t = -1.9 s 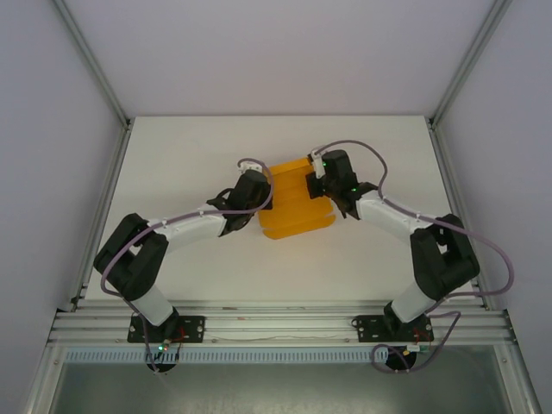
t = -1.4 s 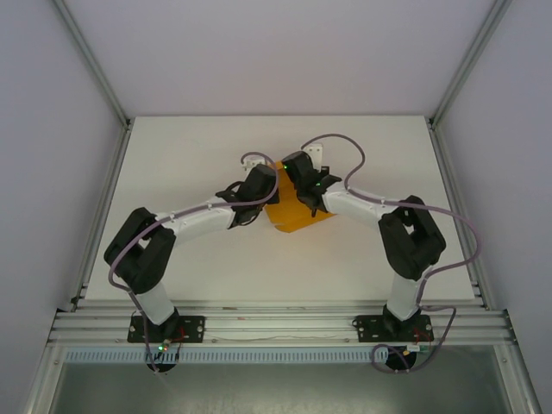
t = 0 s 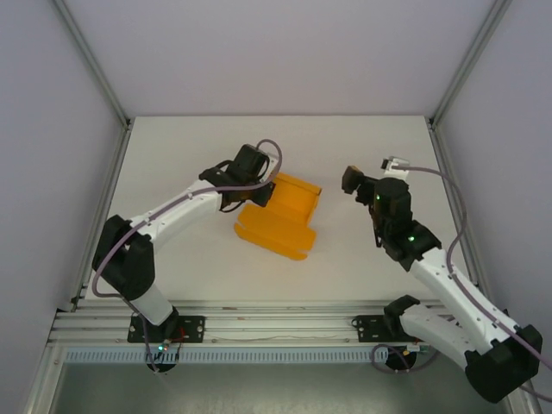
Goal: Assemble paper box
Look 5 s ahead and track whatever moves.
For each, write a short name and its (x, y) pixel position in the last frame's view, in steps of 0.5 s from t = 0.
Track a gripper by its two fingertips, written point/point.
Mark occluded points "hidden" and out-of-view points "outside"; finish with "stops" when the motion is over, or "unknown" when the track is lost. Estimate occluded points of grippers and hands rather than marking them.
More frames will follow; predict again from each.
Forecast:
orange paper box: (280, 214) (273, 244) (274, 234) (281, 224) (281, 224) (281, 224) (281, 224) (274, 214) (264, 201) (273, 179) (288, 176)
robot's left gripper: (270, 189)/(271, 190) (267, 220)/(268, 221) (271, 214)/(271, 215) (276, 199)/(281, 214) (277, 170)/(297, 196) (198, 193)/(230, 192) (199, 210)/(228, 204) (203, 213)/(232, 207) (201, 211)/(230, 205) (212, 192)/(237, 185) (241, 176)/(259, 175)
robot's right gripper: (348, 171)/(383, 172) (354, 194)/(388, 194) (356, 195)/(391, 195) (357, 196)/(391, 197) (341, 201)/(373, 193) (294, 190)/(300, 173) (277, 203)/(277, 190) (279, 205)/(279, 200) (279, 199)/(279, 198) (285, 170)/(286, 169) (296, 177)/(296, 176)

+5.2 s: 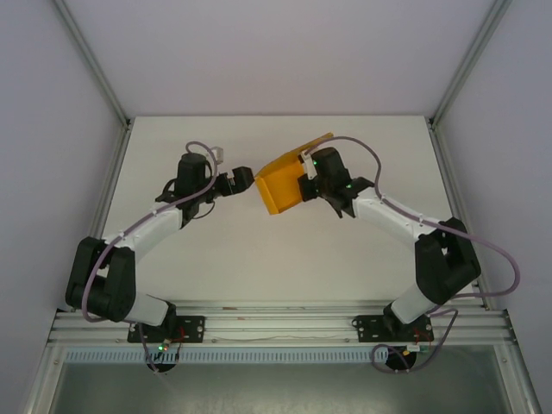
orange paper box: (291, 175) (291, 194) (292, 194) (293, 195) (301, 191) (304, 191) (300, 198) (299, 199) (301, 195) (301, 190) (297, 185)
robot's left gripper: (234, 179)/(255, 175) (218, 203)/(244, 197) (217, 205)/(243, 200) (217, 206)/(243, 202) (214, 207)/(241, 202) (213, 208)/(241, 204) (213, 203)/(241, 201) (216, 204)/(244, 203) (217, 204)/(244, 203) (225, 192)/(251, 191) (263, 175)/(281, 182)
robot's right gripper: (298, 180)/(299, 179) (307, 207)/(308, 206) (313, 213)/(315, 212) (312, 211)/(312, 211) (322, 209)/(322, 208) (314, 217)/(319, 215) (306, 207)/(322, 202) (310, 214)/(323, 211) (317, 215)/(319, 215) (304, 179)/(305, 178) (291, 185)/(292, 184)

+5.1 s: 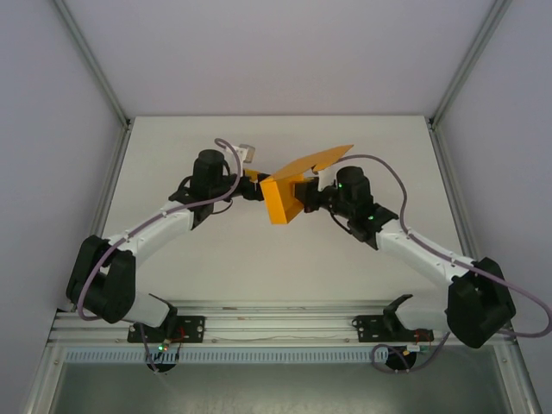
orange paper box: (297, 184) (290, 174) (292, 176) (289, 204) (290, 205) (291, 205) (295, 201) (294, 200) (292, 198) (291, 192) (291, 188)
robot's left gripper: (265, 174)/(283, 182) (259, 170)/(280, 177) (230, 181)/(258, 183) (194, 195)/(225, 192) (195, 198)/(226, 196) (201, 196)/(231, 195) (203, 198)/(233, 197) (204, 198)/(233, 197) (205, 198)/(234, 198) (244, 190)/(266, 196) (256, 183)/(276, 191)
robot's right gripper: (290, 185)/(291, 184) (289, 177)/(290, 175) (306, 180)/(308, 179) (310, 216)/(312, 215) (302, 223)/(317, 216) (306, 213)/(321, 208) (310, 219)/(315, 218) (315, 214)/(316, 214) (302, 206)/(303, 206) (286, 198)/(287, 197) (284, 188)/(285, 187)

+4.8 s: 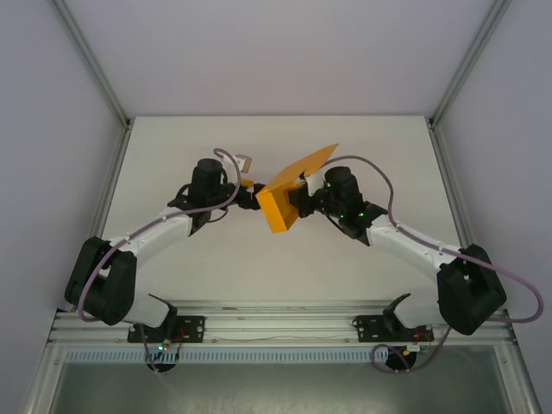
orange paper box: (291, 189) (291, 186) (292, 184) (292, 185) (300, 204) (304, 202) (304, 202) (318, 196) (309, 194) stops
robot's left gripper: (259, 183)/(278, 192) (255, 180)/(276, 186) (254, 179)/(276, 186) (216, 192)/(245, 193) (203, 198)/(233, 197) (208, 198)/(237, 198) (222, 201)/(250, 204) (228, 201)/(255, 204) (227, 200)/(254, 203) (225, 196)/(253, 200) (224, 195)/(252, 198)
robot's right gripper: (284, 192)/(285, 191) (287, 177)/(288, 176) (286, 176)/(289, 175) (316, 193)/(317, 193) (319, 219)/(322, 218) (313, 214)/(329, 209) (322, 213)/(332, 212) (322, 218)/(325, 218) (321, 216)/(324, 215) (324, 216)/(325, 216) (325, 217)/(326, 217)

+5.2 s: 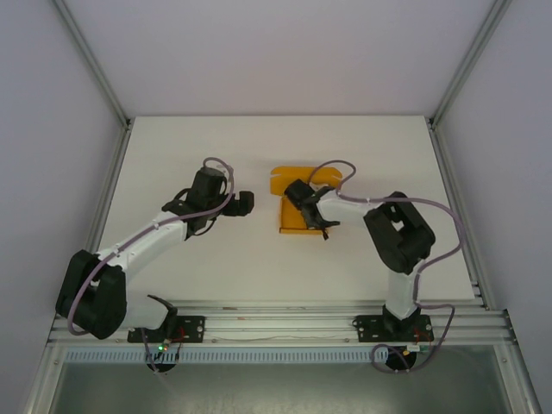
orange paper box: (305, 198) (301, 199) (297, 200) (292, 200) (294, 195) (295, 190) (296, 186) (294, 183) (304, 185) (301, 182) (300, 178)
robot's left gripper: (224, 194)/(252, 198) (224, 192)/(252, 196) (241, 176)/(267, 186) (261, 162)/(277, 180) (271, 178)/(271, 178) (271, 173)/(272, 173) (271, 172)/(272, 173) (267, 178)/(268, 179) (274, 176)/(274, 177) stops
robot's right gripper: (321, 219)/(322, 219) (301, 214)/(320, 209) (312, 195)/(338, 182) (310, 185)/(319, 171) (316, 187)/(317, 185) (316, 172)/(316, 172) (315, 172)/(321, 168) (326, 193)/(342, 188) (319, 193)/(330, 188) (322, 198)/(324, 197) (321, 190)/(323, 189)

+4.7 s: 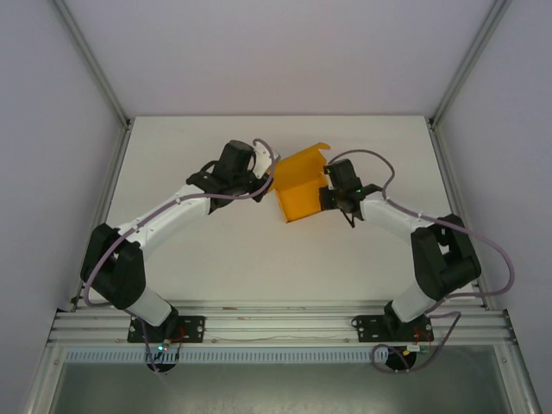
robot's right gripper: (323, 194)/(324, 194) (321, 190)/(322, 189) (320, 194)/(332, 189) (313, 188)/(333, 181) (316, 187)/(330, 182) (314, 189)/(326, 183) (315, 198)/(330, 189) (317, 194)/(335, 184) (318, 198)/(328, 193) (324, 187)/(325, 187) (322, 185)/(324, 184)

